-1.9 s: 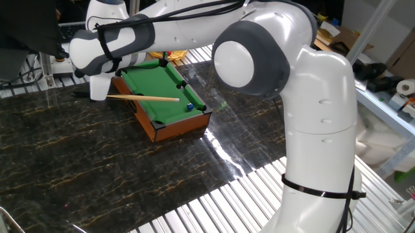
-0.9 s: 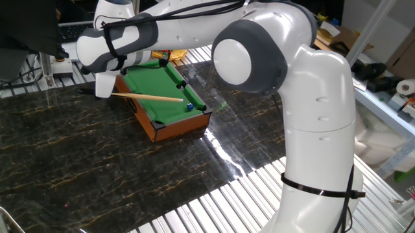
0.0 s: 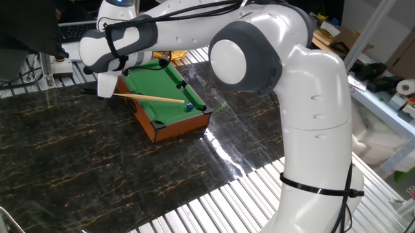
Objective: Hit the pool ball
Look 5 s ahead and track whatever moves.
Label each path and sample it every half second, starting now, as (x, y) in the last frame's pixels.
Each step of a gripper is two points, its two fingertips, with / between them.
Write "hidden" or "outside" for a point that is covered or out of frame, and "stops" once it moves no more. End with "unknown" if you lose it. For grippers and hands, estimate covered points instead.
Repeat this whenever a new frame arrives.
wooden cue stick with black handle: (132, 96) (132, 96) (132, 97) (133, 98) (133, 98) (133, 98) (134, 98) (135, 98) (137, 99) (144, 97) (154, 93)
gripper: (101, 98)/(101, 95) (100, 97)/(101, 94) (101, 97)/(101, 94) (101, 98)/(101, 95) (101, 98)/(102, 95) (102, 98)/(102, 95) (102, 98)/(102, 96) (103, 99)/(103, 96) (104, 100)/(104, 97) (116, 98)/(116, 95) (126, 94)/(126, 91)

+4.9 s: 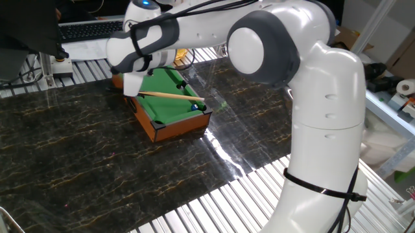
wooden cue stick with black handle: (155, 94) (148, 92) (138, 94) (136, 97) (139, 102) (139, 104) (139, 106) (139, 107) (146, 106) (138, 104) (135, 99)
gripper: (125, 95)/(125, 93) (123, 94)/(122, 91) (107, 96)/(107, 93) (102, 101)/(101, 98) (109, 105)/(108, 102) (108, 109)/(107, 106) (108, 111)/(107, 107) (108, 111)/(107, 108) (115, 111)/(114, 108) (111, 110)/(110, 107) (105, 109)/(103, 106)

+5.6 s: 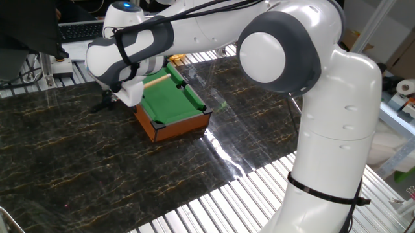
wooden cue stick with black handle: (131, 92) (131, 89) (130, 87) (129, 83) (129, 81) (132, 78) (136, 76) (140, 75) (142, 74) stops
gripper: (108, 108)/(105, 105) (114, 107)/(110, 104) (119, 105)/(115, 103) (125, 102)/(120, 101) (130, 100)/(126, 99) (135, 98)/(131, 98) (146, 95)/(142, 96) (155, 93)/(152, 95) stops

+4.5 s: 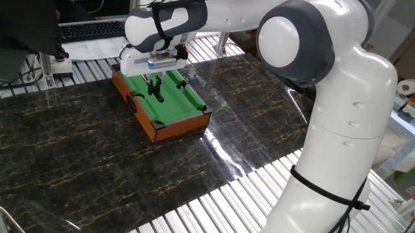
wooden cue stick with black handle: (142, 74) (143, 72) (153, 74) (163, 79) (165, 87) (168, 91) (170, 93) (170, 95) stops
gripper: (156, 93)/(152, 94) (157, 93)/(153, 93) (173, 93)/(169, 94) (179, 100)/(176, 102) (182, 108)/(179, 109) (184, 112)/(181, 113) (187, 114)/(183, 115) stops

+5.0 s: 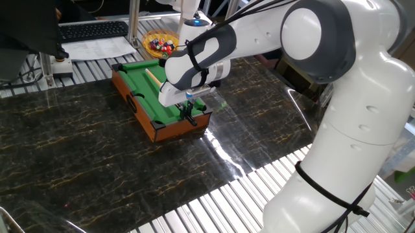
gripper: (187, 116)/(184, 118) (187, 116)/(183, 117) (187, 116)/(183, 117) (187, 116)/(183, 117) (187, 116)/(183, 117) (189, 115)/(180, 118) (194, 107)/(175, 114) (194, 106)/(175, 113) (194, 106)/(175, 113) (194, 106)/(175, 113) (183, 104)/(183, 104)

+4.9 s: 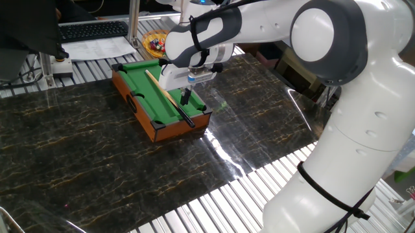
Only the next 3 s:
gripper: (194, 106)/(175, 113) (180, 101)/(180, 101) (176, 95)/(176, 95) (177, 93)/(177, 93) (177, 87)/(177, 87) stops

